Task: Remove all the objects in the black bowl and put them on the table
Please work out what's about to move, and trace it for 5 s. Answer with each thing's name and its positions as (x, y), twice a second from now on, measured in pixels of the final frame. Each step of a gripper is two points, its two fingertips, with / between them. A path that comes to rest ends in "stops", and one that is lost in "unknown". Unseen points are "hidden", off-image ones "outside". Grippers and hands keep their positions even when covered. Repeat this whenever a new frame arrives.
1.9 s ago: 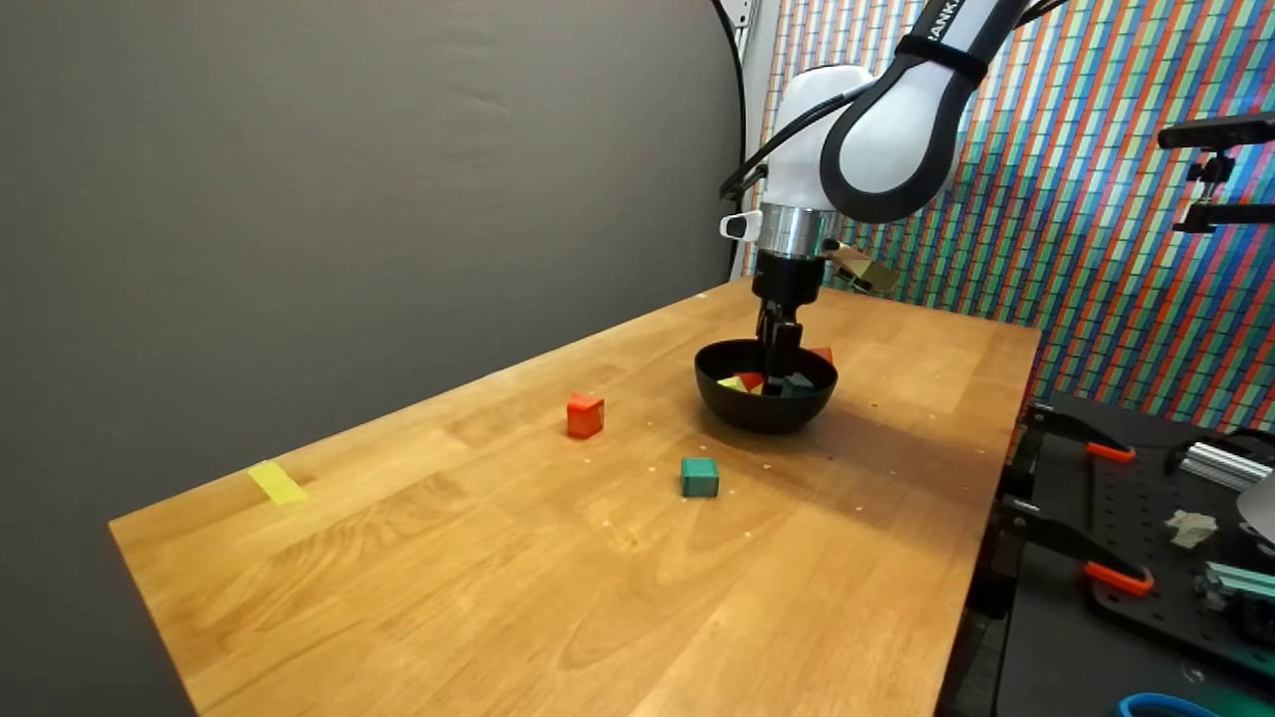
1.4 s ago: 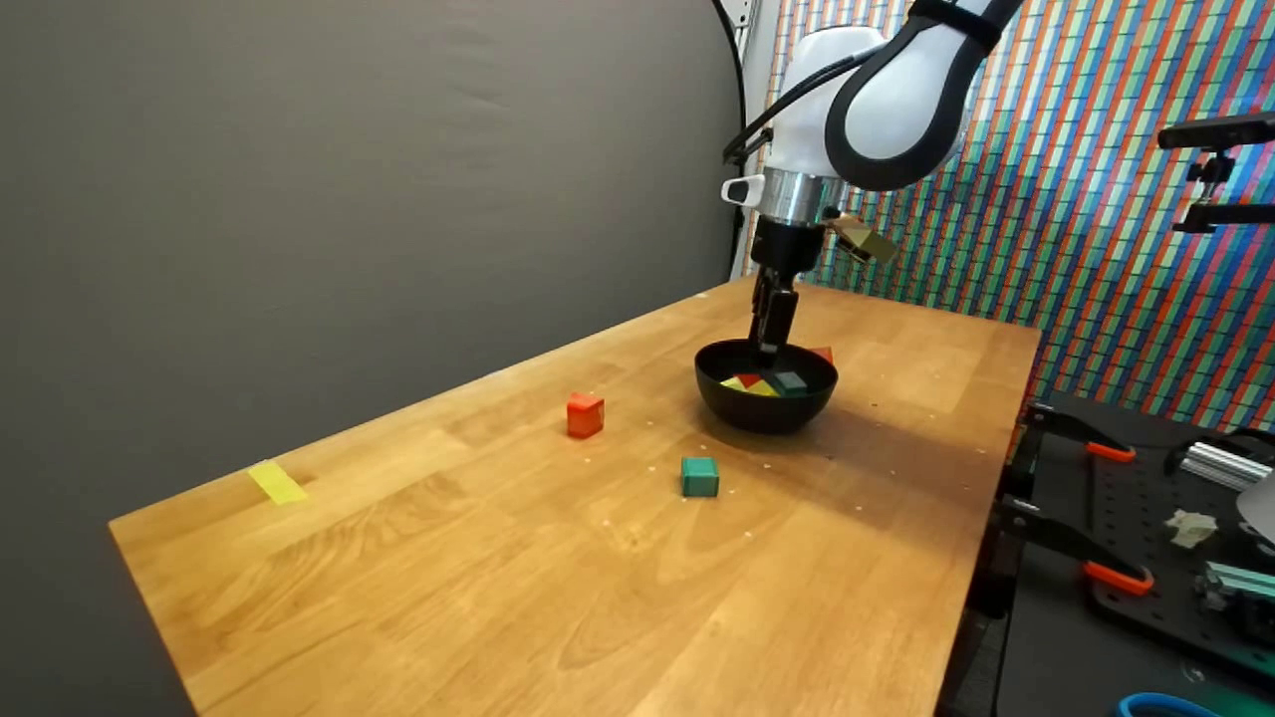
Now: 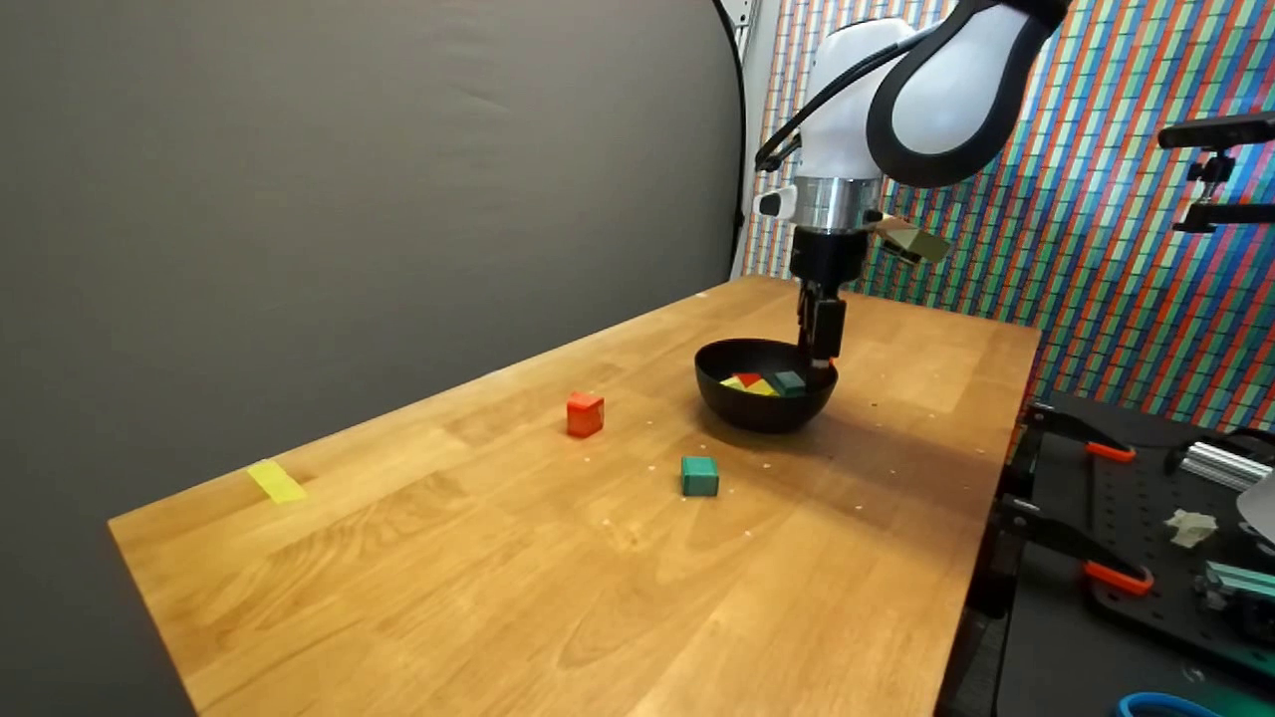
dark green cube: (785, 384) (778, 379) (770, 368) (752, 319) (734, 270) (729, 259) (698, 303) (675, 335) stops
yellow pentagonal block: (759, 392) (755, 386) (750, 380) (745, 373) (740, 366) stops
gripper: (804, 358)/(814, 387) (786, 376)/(800, 406) (768, 384)/(779, 408) (762, 362)/(769, 378) (722, 266)/(720, 282) (733, 253)/(721, 268) (713, 280)/(698, 295) (712, 273)/(684, 297) (708, 271)/(678, 294) (702, 246)/(678, 269) (720, 285)/(715, 304)

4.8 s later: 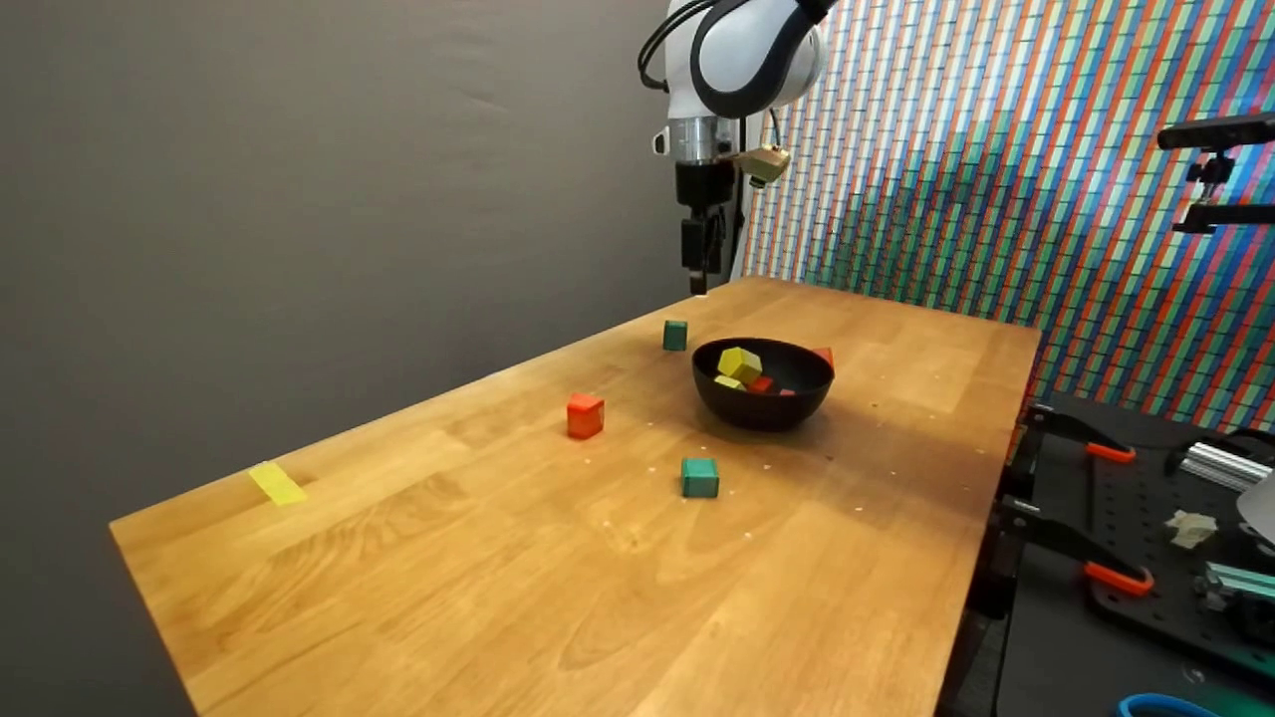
yellow pentagonal block: (739, 364) (739, 364) (739, 364) (739, 364) (740, 365) (732, 358) (713, 341) (723, 357) (749, 368) stops
gripper: (713, 273)/(700, 293) (721, 290)/(718, 308) (728, 312)/(725, 326) (750, 337)/(743, 354) (752, 359)/(745, 376) (745, 382)/(742, 392) (742, 358)/(742, 359) (719, 312)/(719, 314) (733, 315)/(733, 326) (750, 333)/(744, 356) (754, 357)/(744, 377)

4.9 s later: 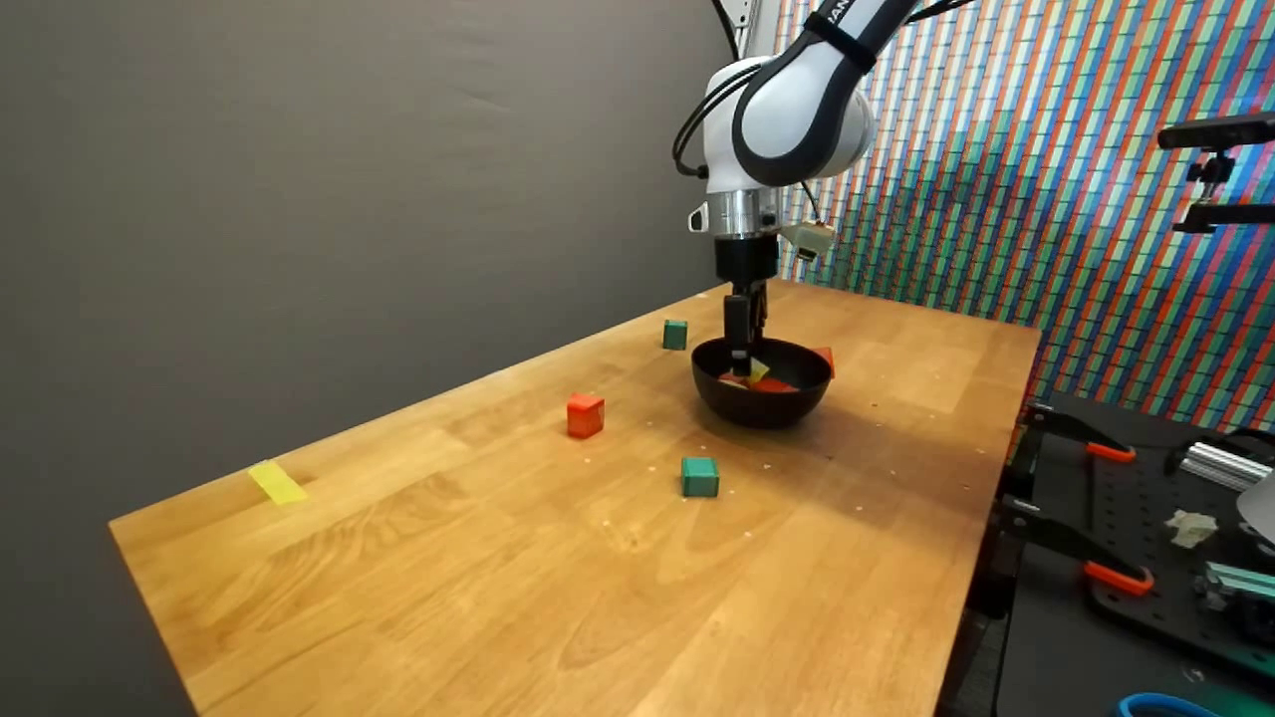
yellow pentagonal block: (749, 368) (748, 371) (746, 372) (747, 360) (725, 313) (676, 280) (633, 297) (613, 327) (610, 344) (608, 358) (608, 358)
gripper: (754, 356)/(744, 376) (751, 364)/(745, 374) (749, 369)/(744, 377) (752, 355)/(748, 362) (736, 302)/(733, 309) (678, 259)/(673, 267) (637, 288)/(634, 296) (618, 316)/(616, 323) (627, 327)/(626, 333) (617, 300)/(611, 314) (626, 255)/(608, 271)

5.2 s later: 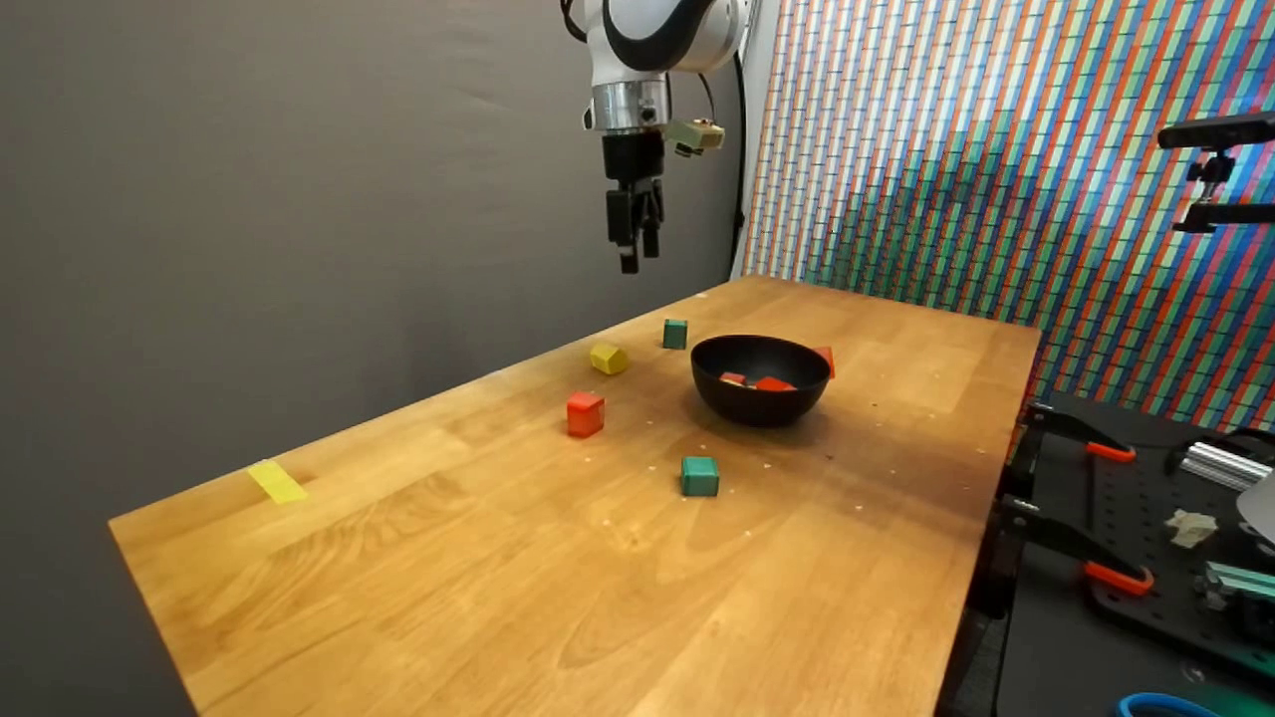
gripper: (653, 258)/(634, 274) (685, 271)/(669, 288) (727, 359)/(713, 383) (766, 370)/(749, 393) (774, 384)/(765, 394) (767, 388)/(767, 389) (771, 377)/(767, 387) (784, 372)/(776, 394) (765, 375)/(756, 394) (756, 390)/(752, 398) (754, 396)/(753, 397)

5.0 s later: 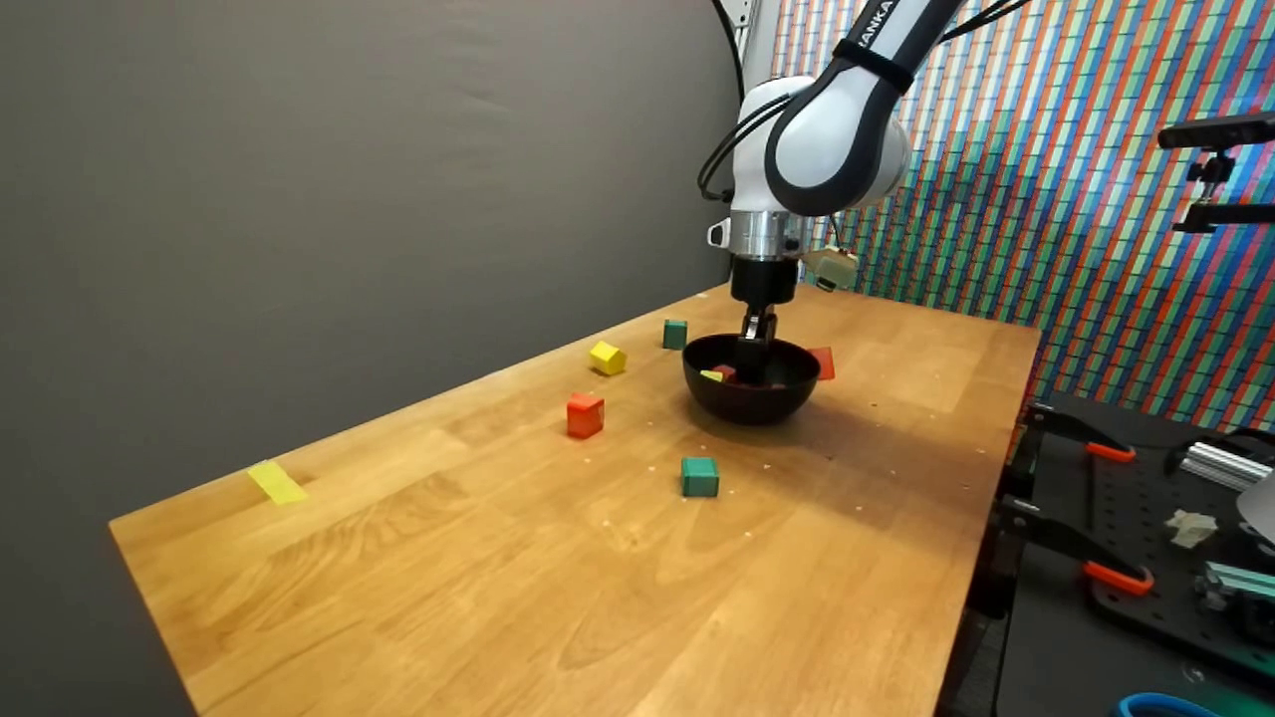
gripper: (754, 396)/(753, 397) (761, 375)/(753, 388) (769, 344)/(752, 363) (753, 358)/(737, 379) (767, 359)/(773, 384) (760, 359)/(772, 381) (744, 362)/(747, 383) (741, 370)/(738, 393) (748, 376)/(746, 401) (755, 394)/(754, 418) (756, 396)/(756, 414)

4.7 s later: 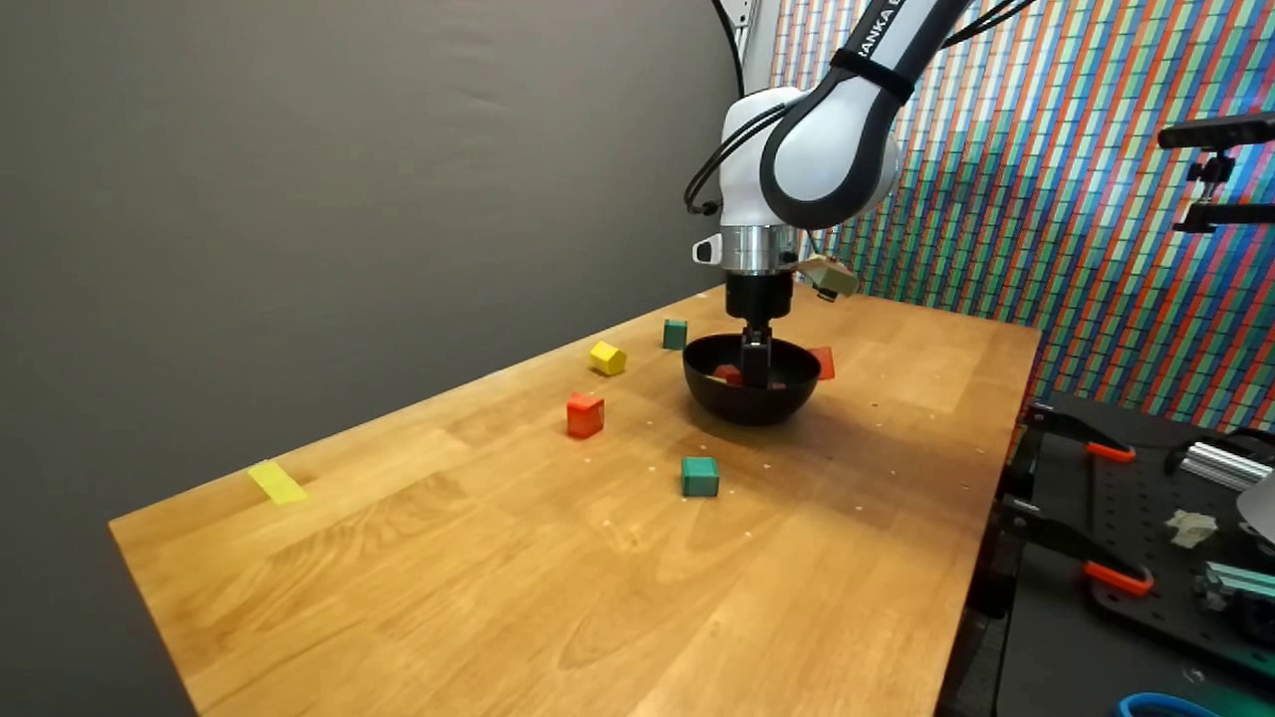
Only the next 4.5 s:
yellow pentagonal block: hidden (761, 378) (796, 352) (818, 433) (811, 473) (807, 496) stops
red block: (753, 392) (761, 368) (793, 339) (811, 417) (807, 453) (807, 476) stops
gripper: (755, 401)/(755, 419) (760, 373)/(760, 390) (796, 339)/(806, 358) (810, 431)/(826, 455) (801, 474)/(812, 504) (801, 454)/(815, 496) (801, 337)/(794, 367) (802, 276)/(792, 300) (779, 319)/(774, 346) (736, 357)/(733, 387)

